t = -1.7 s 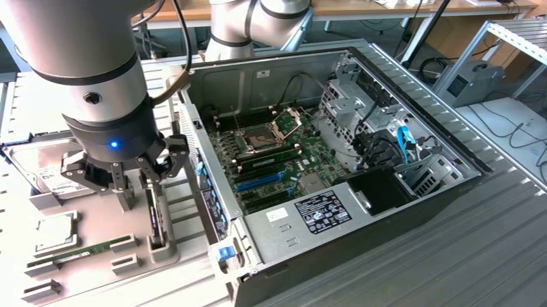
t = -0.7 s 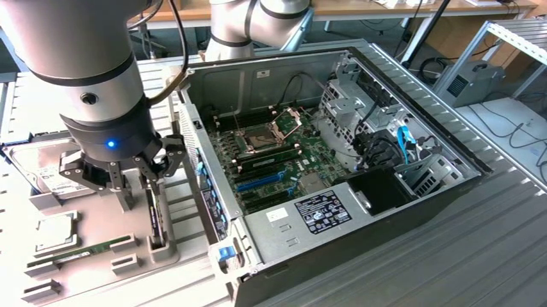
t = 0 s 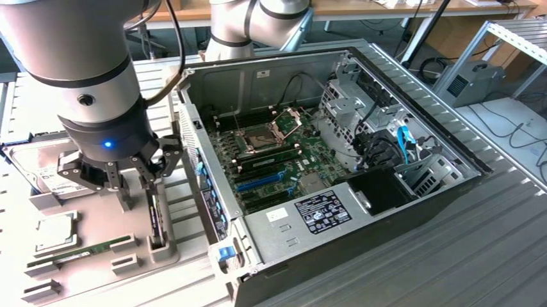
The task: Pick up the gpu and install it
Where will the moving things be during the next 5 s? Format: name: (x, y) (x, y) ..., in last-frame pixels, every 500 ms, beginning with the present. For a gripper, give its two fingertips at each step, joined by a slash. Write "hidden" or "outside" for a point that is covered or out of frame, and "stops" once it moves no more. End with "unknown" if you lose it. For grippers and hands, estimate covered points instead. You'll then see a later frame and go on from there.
gripper: (154, 190)/(130, 196) (152, 191)/(128, 196) (155, 191)/(131, 197) (158, 192)/(135, 198) (162, 195)/(139, 200) stops

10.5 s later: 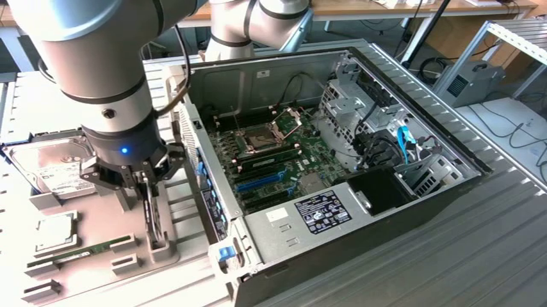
graphics card: (151, 208) (151, 207) (150, 206) (150, 205) (149, 203) (149, 201) (148, 200) (148, 198) (147, 197) stops
gripper: (156, 192)/(145, 195) (155, 191)/(145, 193) (155, 190)/(144, 192) (155, 188)/(144, 191) (154, 186)/(143, 188) (153, 184)/(142, 187) (153, 182)/(141, 185) (152, 181)/(141, 183) (152, 179)/(140, 182) stops

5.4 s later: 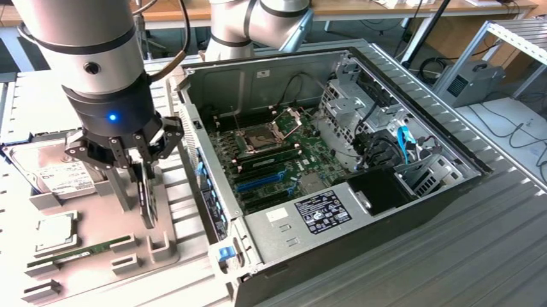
graphics card: (146, 193) (145, 191) (145, 189) (144, 188) (143, 183) (142, 178) (140, 172) (138, 167) (138, 164) stops
gripper: (150, 174)/(139, 177) (150, 173)/(138, 175) (149, 171)/(137, 173) (149, 170)/(137, 172) (148, 168)/(136, 170) (146, 161)/(134, 164) (145, 156)/(132, 159) (143, 150)/(130, 153) (142, 148)/(129, 150) stops

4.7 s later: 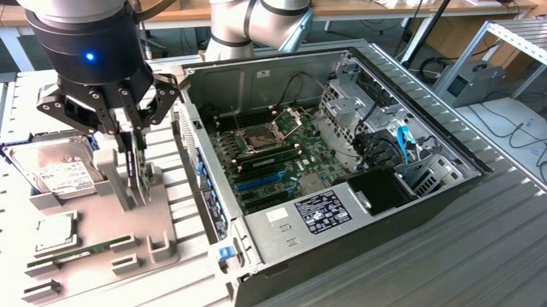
graphics card: (137, 161) (136, 158) (136, 155) (134, 151) (133, 149) (132, 146) (132, 144) (131, 142) (130, 140) stops
gripper: (141, 145)/(128, 148) (141, 143)/(127, 145) (140, 140)/(126, 142) (139, 137)/(125, 139) (138, 134)/(124, 137) (137, 132)/(123, 134) (137, 130)/(122, 132) (136, 128)/(121, 130) (135, 125)/(120, 128) (134, 123)/(120, 125) (134, 120)/(118, 123)

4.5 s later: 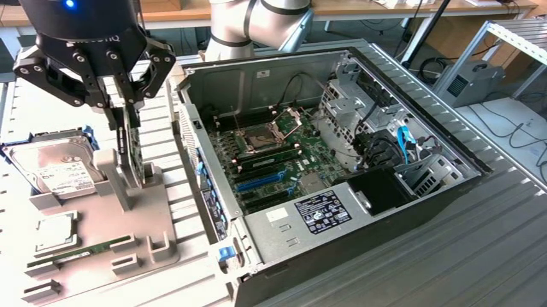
graphics card: (130, 138) (129, 137) (129, 135) (128, 134) (128, 132) (129, 131) (133, 130) (136, 129) (143, 126) (149, 124) (155, 123)
gripper: (134, 123)/(120, 125) (134, 120)/(118, 123) (133, 117)/(117, 119) (132, 114)/(116, 117) (132, 114)/(116, 116) (132, 114)/(116, 116) (134, 113)/(118, 115) (140, 112)/(125, 114) (148, 111)/(133, 113) (154, 110)/(139, 112) (160, 109)/(145, 111)

